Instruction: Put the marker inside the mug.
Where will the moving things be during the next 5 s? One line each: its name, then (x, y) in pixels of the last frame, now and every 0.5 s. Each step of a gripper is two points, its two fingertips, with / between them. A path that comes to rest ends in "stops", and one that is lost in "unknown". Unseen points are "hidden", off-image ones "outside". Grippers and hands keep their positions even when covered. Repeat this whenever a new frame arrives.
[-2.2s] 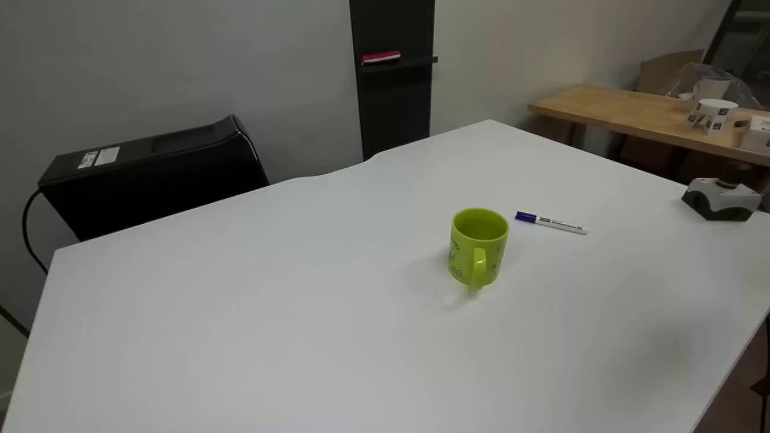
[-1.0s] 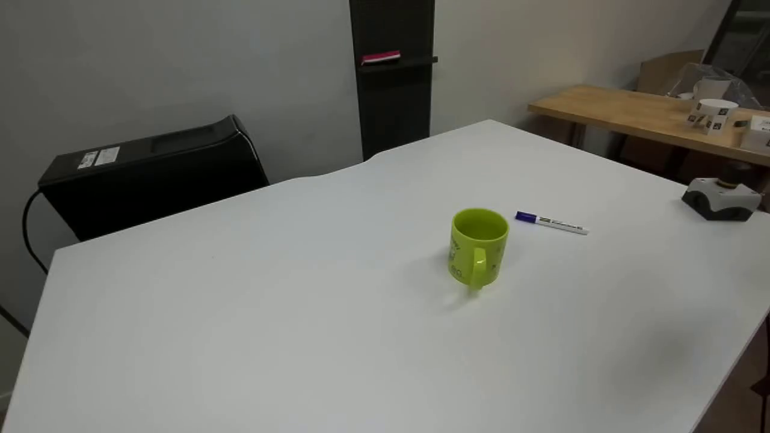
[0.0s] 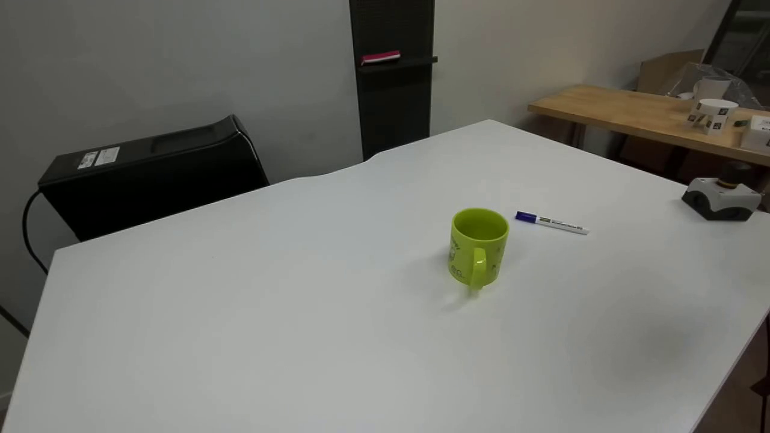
gripper: outside outside (748, 110)/(753, 137) (713, 92)/(708, 114) (694, 89)/(683, 106) (693, 91)/(682, 106) (692, 95)/(681, 111) (677, 128)/(666, 147) (670, 155)/(659, 175) (656, 172)/(644, 194) (632, 182)/(624, 205)

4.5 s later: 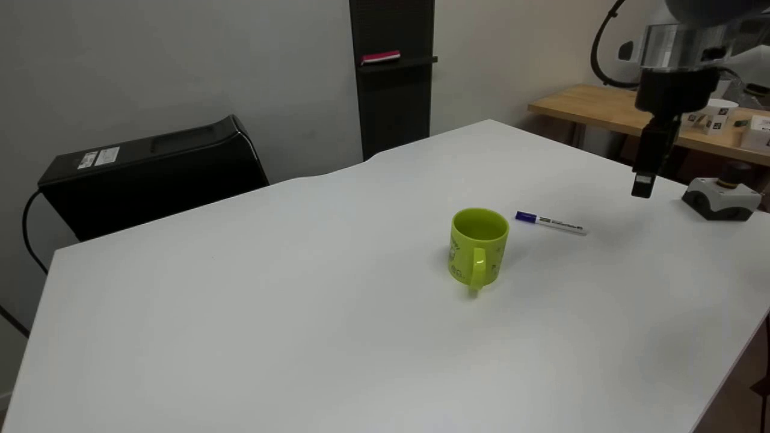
gripper: (654, 173)/(642, 195) (630, 182)/(622, 205) (613, 176)/(614, 197) (599, 179)/(600, 200) (581, 190)/(583, 212) (584, 190)/(585, 213) (582, 190)/(581, 213) (577, 195)/(574, 218) (569, 196)/(565, 220) stops

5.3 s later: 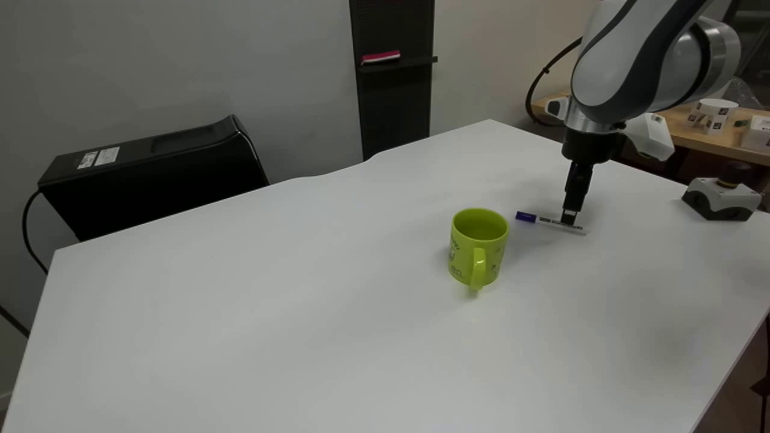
white marker with blue cap: (551, 224) (551, 224) (551, 224) (551, 220) (550, 217) (546, 212) (537, 198) (531, 183) (530, 174) (532, 169) (536, 166)
gripper: (573, 199)/(568, 223) (571, 206)/(568, 231) (562, 218)/(560, 237) (560, 219)/(560, 225) (561, 220)/(561, 226) (556, 215)/(555, 221) (548, 205)/(547, 210) (541, 184)/(539, 190) (538, 176)/(537, 182) (541, 170)/(541, 176) (547, 162)/(547, 169)

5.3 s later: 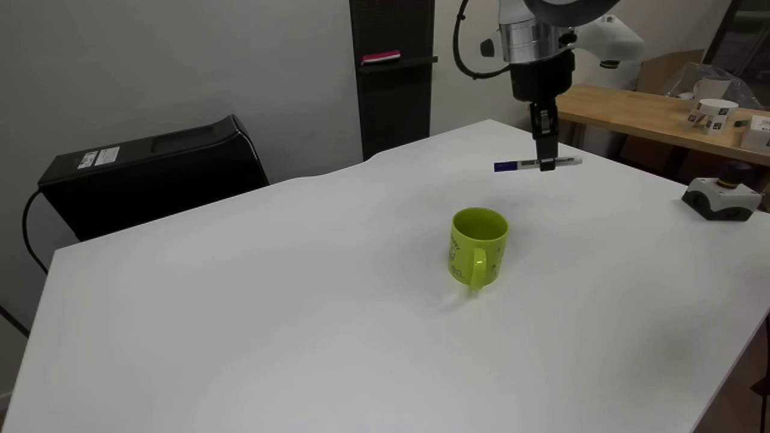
white marker with blue cap: (538, 164) (550, 168) (562, 173) (573, 177) (557, 186) (541, 194) (532, 197) (523, 206) (516, 216) (510, 219) (493, 232)
gripper: (546, 164)/(547, 170) (551, 175)/(553, 181) (569, 177)/(572, 183) (581, 176)/(587, 180) (562, 187)/(567, 192) (548, 194)/(552, 198) (540, 196)/(544, 199) (530, 204)/(534, 208) (524, 216)/(528, 220) (519, 218)/(522, 222) (513, 216)/(524, 228)

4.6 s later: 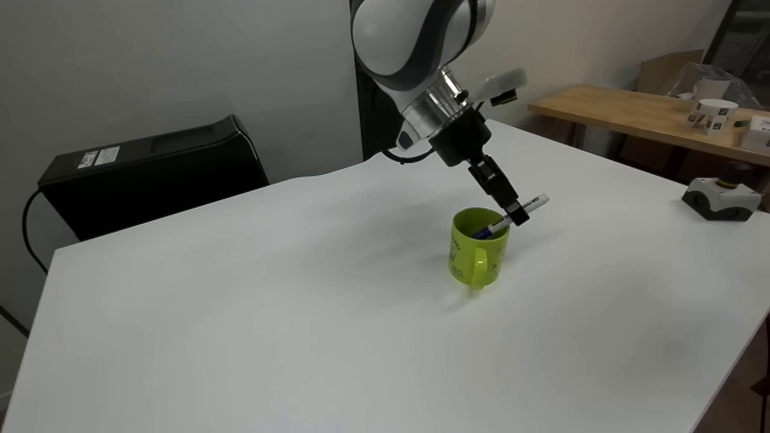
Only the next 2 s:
white marker with blue cap: (509, 219) (489, 235) stops
gripper: (518, 218)/(522, 223) (511, 213)/(524, 227) (479, 180)/(490, 204) (489, 162)/(489, 189) (495, 164)/(478, 187)

